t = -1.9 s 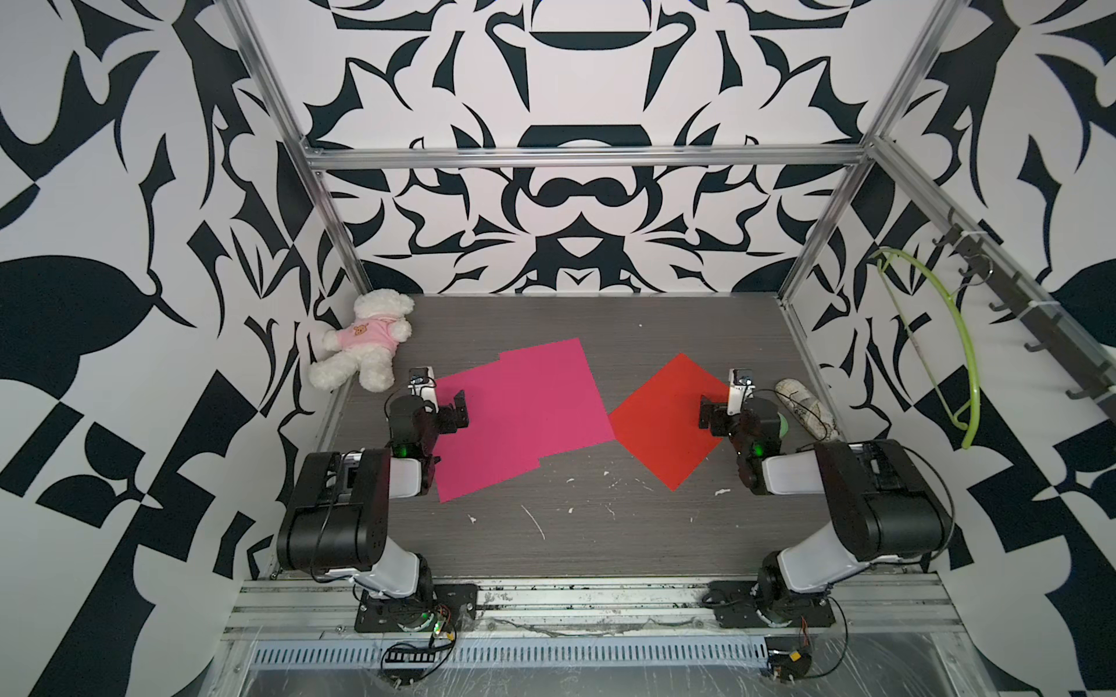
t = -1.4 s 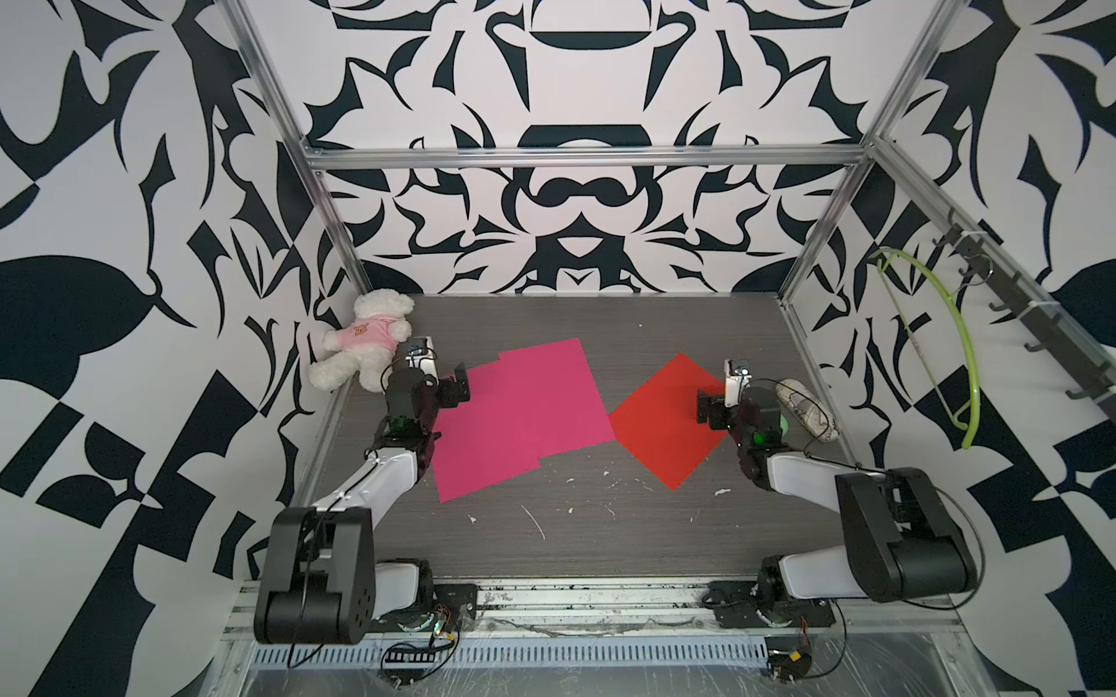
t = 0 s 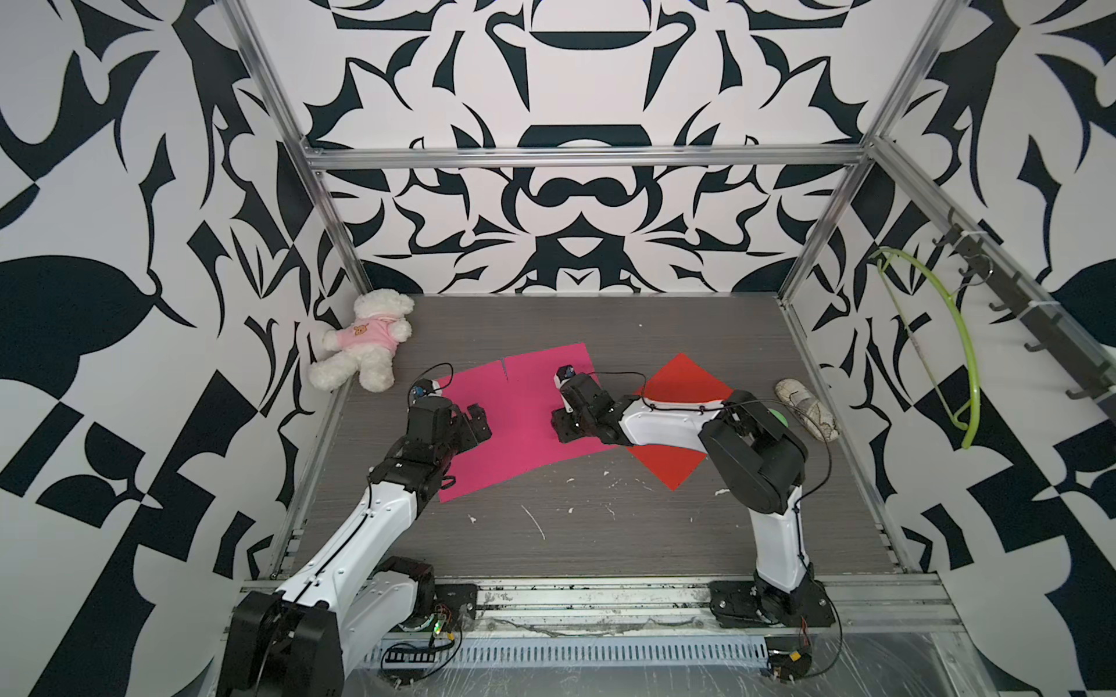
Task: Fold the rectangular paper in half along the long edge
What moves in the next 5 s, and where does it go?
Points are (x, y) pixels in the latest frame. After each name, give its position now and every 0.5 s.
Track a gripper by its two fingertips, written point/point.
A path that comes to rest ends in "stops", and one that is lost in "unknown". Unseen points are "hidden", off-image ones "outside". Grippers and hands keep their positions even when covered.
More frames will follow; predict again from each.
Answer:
pink paper sheet: (560, 403) (564, 406) (568, 409) (568, 409) (568, 409) (568, 409) (568, 409) (570, 409) (553, 421) (551, 423) (557, 433)
second pink paper sheet: (478, 427) (475, 428) (473, 429) (473, 429) (471, 429) (461, 428) (452, 427) (446, 427) stops
red paper sheet: (678, 420) (681, 420) (684, 420) (690, 422) (694, 423) (694, 423) (694, 423) (694, 423) (694, 423) (715, 421) (712, 428)
left gripper: (480, 406)/(490, 436) (499, 405)/(507, 436) (518, 404)/(525, 436) (512, 415)/(518, 439) (510, 423)/(516, 440) (534, 418)/(539, 435) (558, 414)/(563, 430) (572, 412)/(577, 428) (554, 423)/(558, 440) (552, 425)/(556, 443) (554, 440)/(558, 457)
right gripper: (553, 413)/(560, 441) (594, 410)/(595, 436) (635, 408)/(631, 432) (634, 403)/(631, 429) (629, 399)/(627, 426) (634, 397)/(632, 423) (639, 395)/(637, 420) (639, 394)/(638, 418) (623, 401)/(620, 424) (658, 419)/(652, 443) (616, 391)/(614, 416)

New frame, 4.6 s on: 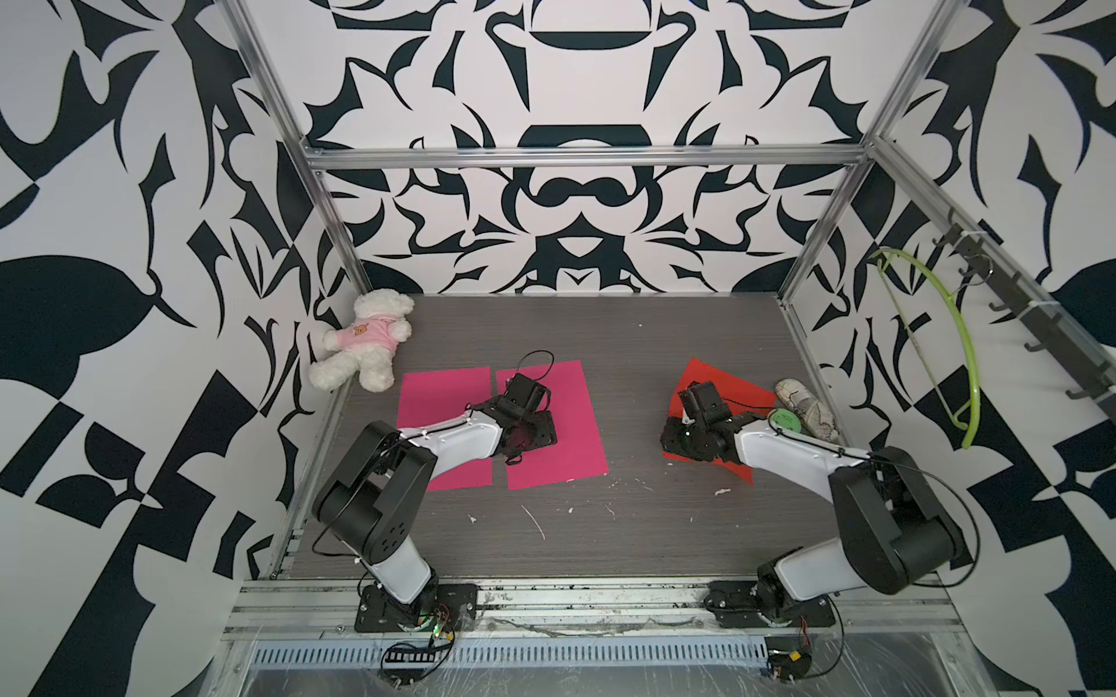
pink paper sheet: (551, 423) (558, 435) (555, 443) stops
left gripper: (553, 425)/(556, 443) (554, 442)/(557, 459) stops
right gripper: (668, 423)/(661, 448) (606, 386)/(605, 410) (565, 368)/(563, 387) (561, 364)/(560, 383) (565, 371)/(563, 389) (566, 378)/(565, 393) (567, 385)/(566, 396) (575, 396)/(576, 405) (585, 404)/(587, 411) (590, 401)/(591, 407) (600, 425)/(601, 432)

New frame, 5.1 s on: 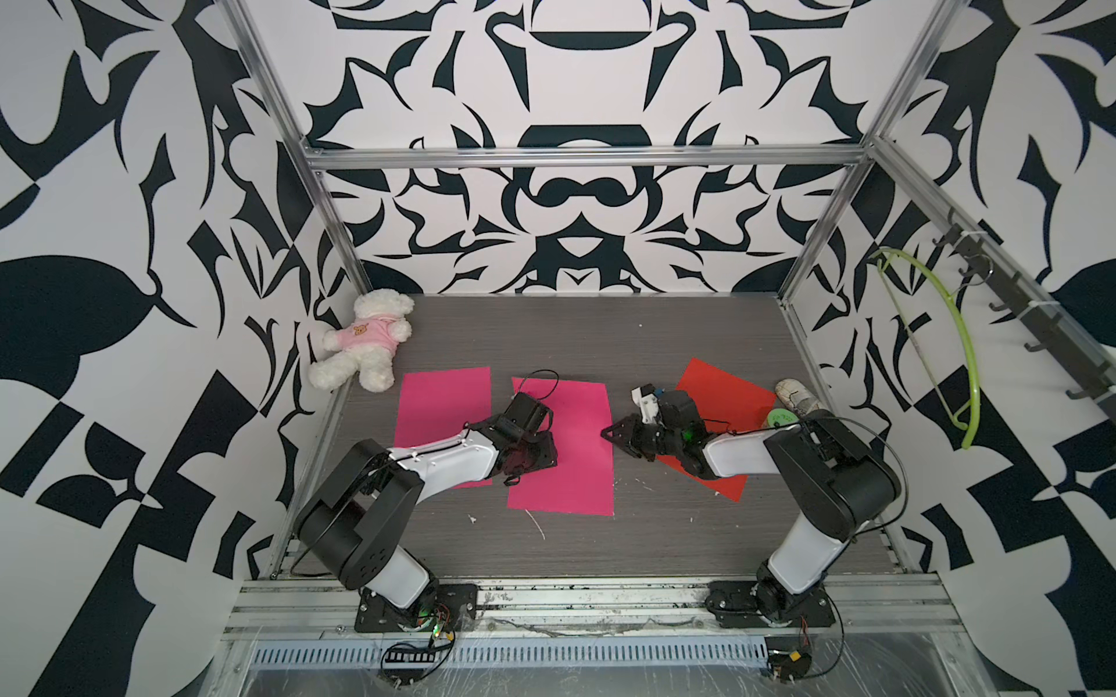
pink paper sheet: (561, 444) (567, 442) (572, 443) (572, 449) (574, 448) (574, 448) (575, 448) (575, 448) (581, 447) (591, 446) (598, 444)
left gripper: (555, 446)/(558, 465) (559, 429)/(564, 461) (551, 432)/(555, 462) (548, 434)/(551, 460) (548, 434)/(551, 458) (550, 430)/(554, 457) (552, 427)/(557, 456) (555, 423)/(560, 455) (555, 428)/(561, 454) (551, 439)/(555, 457) (556, 437)/(558, 451)
right gripper: (602, 430)/(603, 437) (607, 428)/(609, 435) (608, 420)/(610, 427) (607, 423)/(609, 430) (612, 423)/(614, 430) (613, 424)/(615, 431) (614, 425)/(616, 432) (616, 425)/(617, 432) (621, 424)/(623, 431) (628, 422)/(630, 429) (635, 418)/(636, 425)

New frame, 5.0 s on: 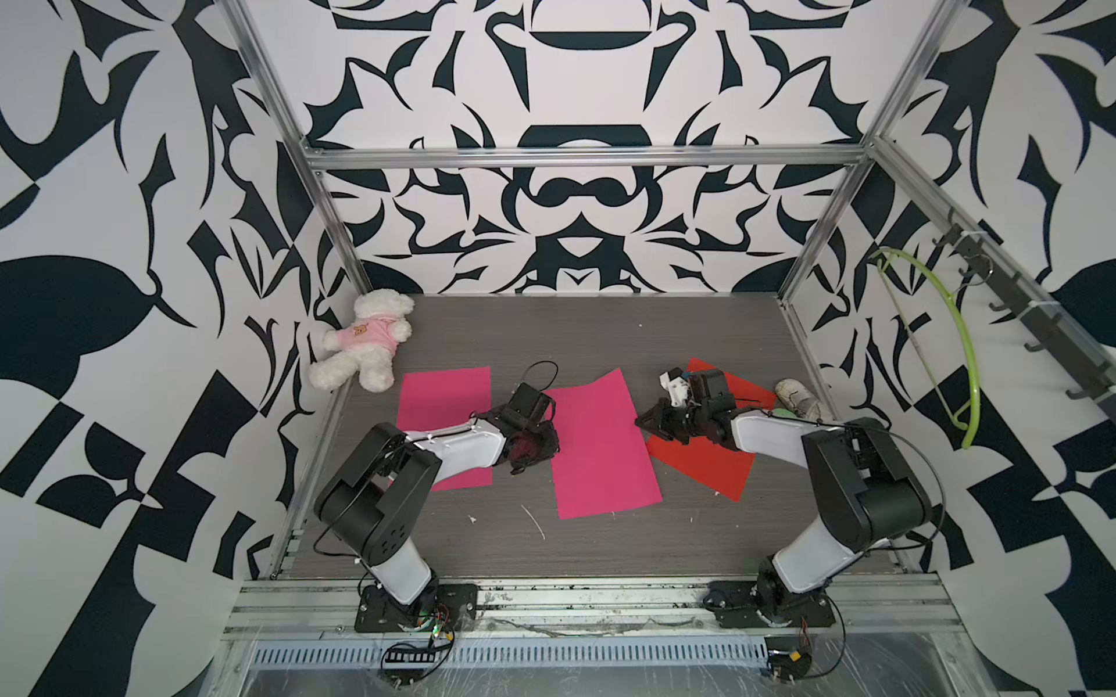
pink paper sheet: (598, 444) (602, 444) (595, 447) (587, 447) (584, 446) (584, 446) (582, 447) (581, 449) stops
right gripper: (635, 418)/(636, 425) (633, 416)/(635, 422) (598, 429)/(600, 434) (574, 433)/(575, 438) (565, 434)/(567, 439) (564, 433)/(566, 439) (564, 433)/(566, 438) (563, 436)/(565, 441) stops

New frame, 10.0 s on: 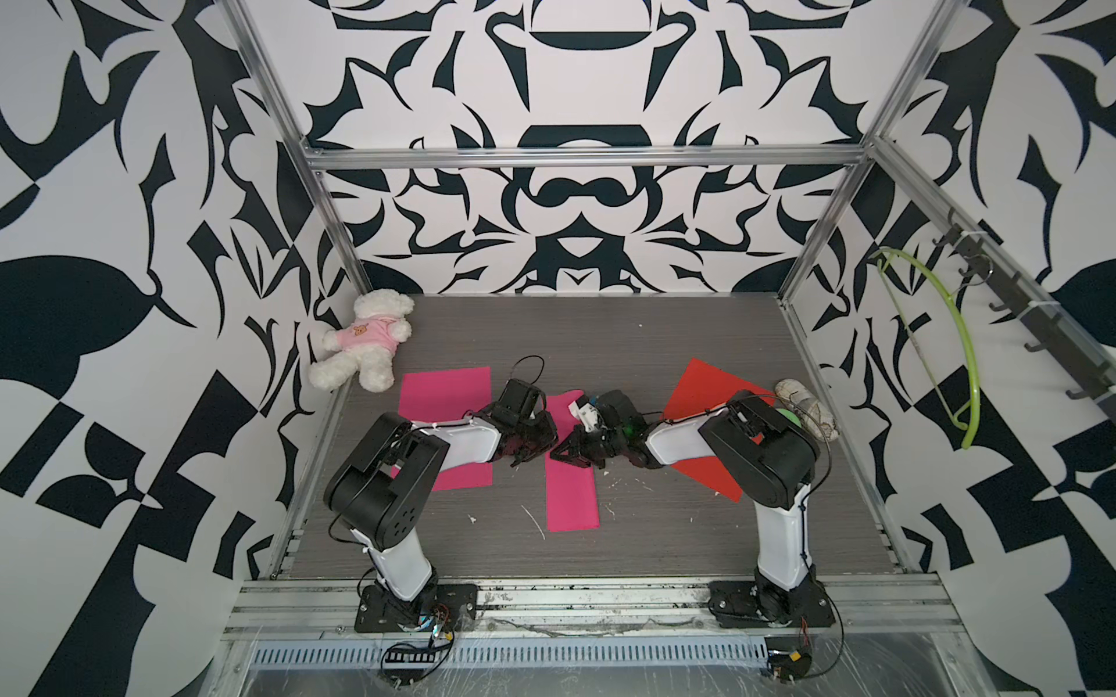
pink paper sheet: (568, 460) (572, 455) (574, 451) (574, 451) (570, 451) (570, 451) (572, 439) (575, 411) stops
left gripper: (555, 430)/(556, 443) (558, 429)/(560, 438) (558, 429)/(560, 437) (558, 429)/(560, 437) (558, 429)/(560, 437) (558, 429)/(560, 437) (560, 422)/(561, 429) (560, 409)/(560, 416) stops
right gripper: (549, 453)/(551, 458) (569, 453)/(571, 458) (598, 446)/(600, 453) (588, 436)/(590, 443) (575, 439)/(577, 446) (572, 447)/(574, 453) (572, 438)/(574, 443) (575, 411)/(577, 416) (570, 406)/(572, 411) (569, 405)/(571, 410) (575, 397)/(577, 404)

